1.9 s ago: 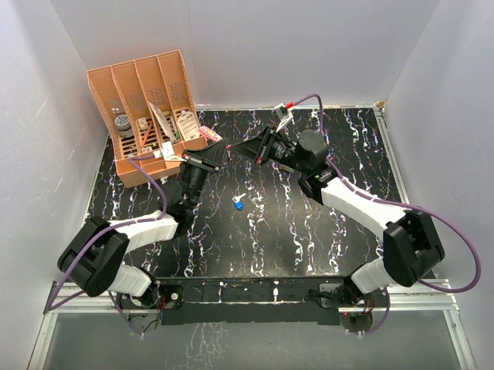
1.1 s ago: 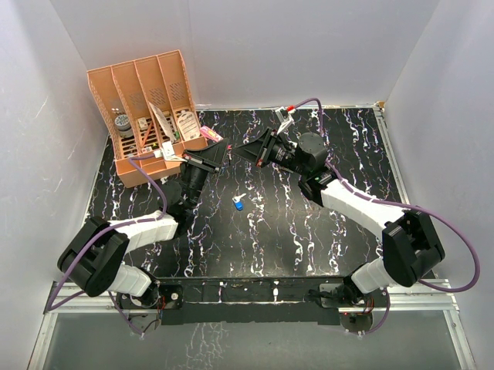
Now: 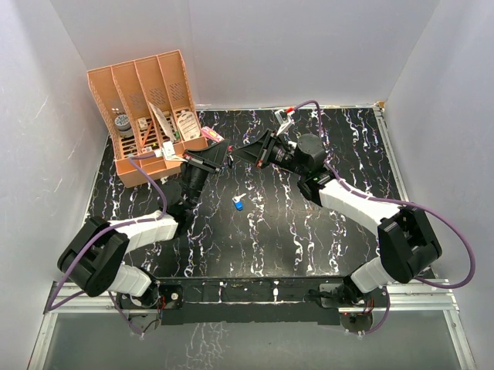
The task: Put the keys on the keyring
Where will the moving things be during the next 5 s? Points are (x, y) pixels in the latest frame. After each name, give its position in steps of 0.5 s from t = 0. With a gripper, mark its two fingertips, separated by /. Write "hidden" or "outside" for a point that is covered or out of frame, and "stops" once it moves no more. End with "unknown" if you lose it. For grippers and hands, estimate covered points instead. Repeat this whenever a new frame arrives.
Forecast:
keyring with pink strap: (215, 137) (215, 137) (215, 137) (215, 136) (211, 136) (208, 135) (205, 138) (200, 141) (191, 143) stops
black-headed key: (230, 160) (231, 160) (230, 160) (230, 161) (228, 161) (225, 160) (222, 160) (217, 161) (210, 163) (206, 163) (206, 163)
robot's left gripper: (228, 139)/(228, 139) (228, 139)/(228, 139) (228, 139)/(228, 139) (227, 138)/(227, 138) (227, 138)/(227, 138) (220, 134)/(221, 134) (218, 138)/(219, 137) (213, 140)/(214, 139) (204, 141)/(204, 141) (199, 142)/(200, 141) (199, 141)/(200, 141)
robot's right gripper: (232, 151)/(232, 151) (233, 151)/(233, 151) (233, 151)/(233, 151) (232, 153)/(232, 153) (232, 153)/(232, 153) (238, 154)/(241, 154) (249, 159)/(256, 158) (237, 202)/(246, 200) (228, 198)/(235, 196) stops

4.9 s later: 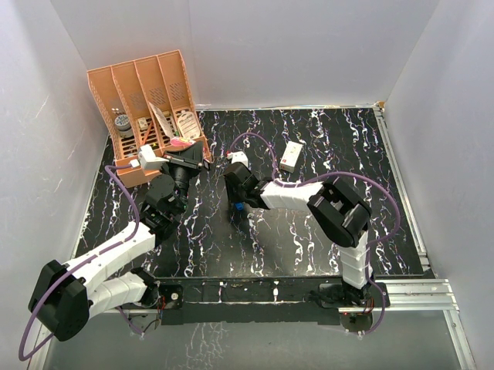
keyring with pink strap: (188, 143) (188, 143) (188, 143) (188, 143) (189, 143) (193, 142) (198, 140) (201, 139) (204, 138) (206, 133) (209, 129)
blue-headed key: (239, 203) (237, 206) (238, 205) (238, 198) (248, 182) (241, 182) (239, 179) (235, 175) (232, 169) (231, 161) (230, 158)
black-headed key: (206, 163) (205, 163) (205, 163) (205, 163) (207, 163) (211, 161) (216, 160) (219, 158) (220, 157) (223, 153) (225, 151)
robot's left gripper: (199, 142)/(200, 141) (199, 141)/(199, 141) (199, 141)/(199, 140) (199, 141)/(199, 140) (201, 141)/(201, 140) (204, 139)/(204, 138) (212, 139)/(213, 139) (214, 136)/(215, 136) (216, 135)/(216, 135) (219, 129)/(219, 129) (221, 129)/(222, 129)
robot's right gripper: (230, 195)/(235, 194) (233, 197)/(237, 196) (236, 197)/(237, 197) (238, 188)/(238, 188) (249, 177)/(249, 177) (244, 170)/(244, 170) (240, 170)/(240, 170) (236, 166)/(236, 166) (234, 162)/(234, 162) (234, 150)/(234, 150) (235, 146)/(235, 146)

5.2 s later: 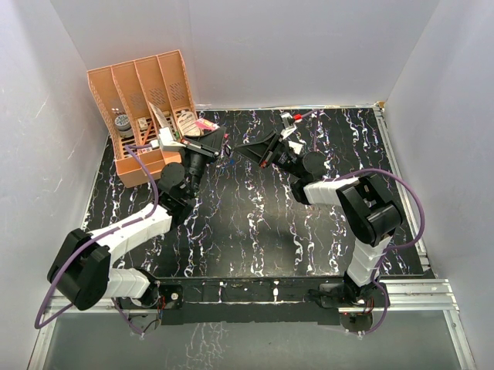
keyring with pink strap: (211, 128) (213, 128) (216, 130) (218, 131) (220, 133) stops
black-headed key: (227, 150) (229, 151) (231, 152) (232, 152) (235, 154) stops
robot's left gripper: (223, 127)/(224, 127) (226, 129)/(226, 128) (228, 130)/(228, 129) (230, 132)/(231, 131) (233, 134)/(234, 134) stops

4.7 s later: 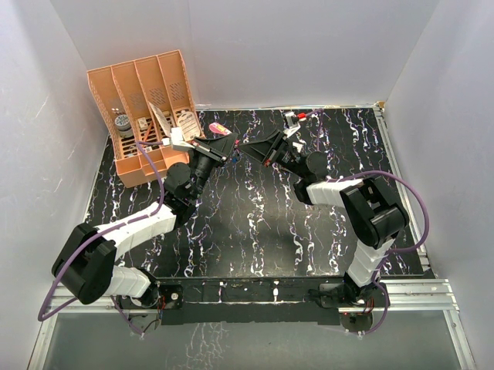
keyring with pink strap: (223, 133) (223, 131) (221, 131) (221, 130) (229, 124) (236, 124) (242, 127) (248, 131) (250, 132) stops
blue-headed key: (236, 156) (234, 157) (232, 157) (231, 155) (237, 152) (239, 153) (241, 156) (248, 159) stops
black-headed key: (237, 154) (236, 154) (234, 153) (234, 153) (239, 150) (242, 151) (243, 153) (247, 157) (248, 158) stops
robot's left gripper: (236, 133)/(236, 133) (235, 132)/(235, 132) (234, 131)/(234, 131) (233, 132)/(233, 132) (242, 125)/(243, 125) (246, 129)/(247, 128) (252, 139)/(253, 139) (255, 139)/(255, 139) stops
robot's right gripper: (238, 145)/(238, 145) (238, 145)/(238, 145) (239, 145)/(239, 145) (255, 141)/(255, 141) (258, 137)/(259, 134) (260, 140)/(264, 136) (259, 145)/(266, 139) (254, 150)/(259, 143) (251, 152)/(255, 146) (251, 149)/(252, 149) (251, 149)/(251, 149)

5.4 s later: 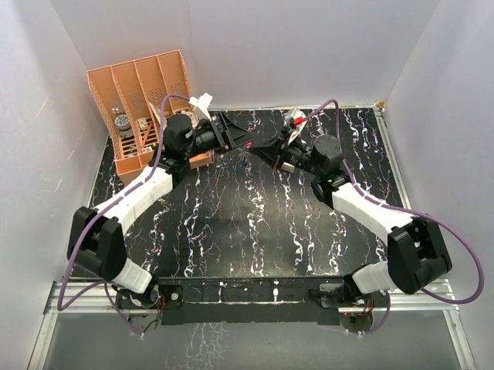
blue-headed key: (245, 158) (251, 150) (249, 151) (249, 152) (251, 152) (248, 152) (245, 153) (245, 155) (246, 156) (246, 156) (244, 146)
black-headed key: (243, 157) (252, 152) (249, 153) (249, 154) (251, 155) (250, 155) (248, 155) (249, 156) (250, 156) (249, 156) (247, 146)
robot's left gripper: (246, 140)/(255, 135) (225, 127)/(231, 125) (238, 134)/(242, 133) (246, 134)/(249, 134) (253, 137)/(254, 137) (252, 136)/(254, 136) (252, 135)/(254, 136) (254, 136)/(254, 136) (254, 137)/(254, 137) (251, 137)/(251, 137) (246, 123)/(246, 123)
robot's right gripper: (250, 148)/(250, 147) (256, 139)/(257, 139) (257, 138)/(257, 138) (257, 138)/(257, 138) (257, 138)/(257, 138) (256, 139)/(256, 139) (255, 140)/(255, 140) (255, 141)/(255, 141) (255, 142)/(256, 141) (256, 141)/(259, 138) (256, 134)/(262, 131)

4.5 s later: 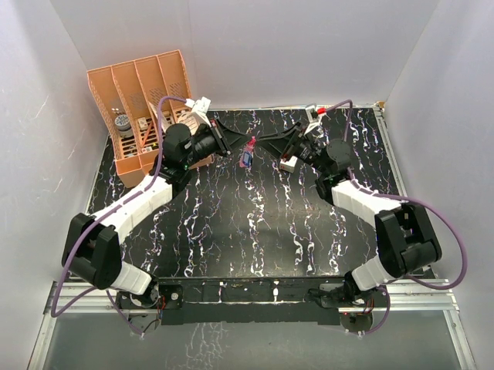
keyring with pink strap: (247, 153) (244, 142) (242, 136) (242, 136) (241, 136) (242, 135) (246, 139) (250, 146) (251, 150) stops
blue-headed key: (246, 156) (244, 145) (243, 139) (243, 140) (245, 141) (247, 140) (254, 142) (260, 144) hidden hidden (256, 155)
black-headed key: (249, 156) (247, 145) (246, 139) (246, 139) (248, 139) (250, 138) (256, 139) (260, 142) (262, 144) (261, 147) (258, 151)
robot's left gripper: (250, 136)/(251, 136) (245, 121)/(246, 121) (246, 122)/(246, 122) (245, 121)/(246, 121) (247, 120)/(247, 120) (247, 120)/(247, 120) (252, 122)/(252, 122) (254, 129)/(255, 129) (254, 134)/(255, 134) (256, 138)/(256, 138) (255, 139)/(256, 139)
robot's right gripper: (257, 140)/(259, 138) (256, 135)/(262, 131) (243, 142)/(251, 137) (241, 141)/(247, 137) (241, 140)/(247, 138) (246, 138)/(248, 137) (253, 138)/(254, 137) (257, 140)/(260, 138) (260, 139)/(269, 135) (261, 139)/(271, 135) (265, 134)/(276, 130)

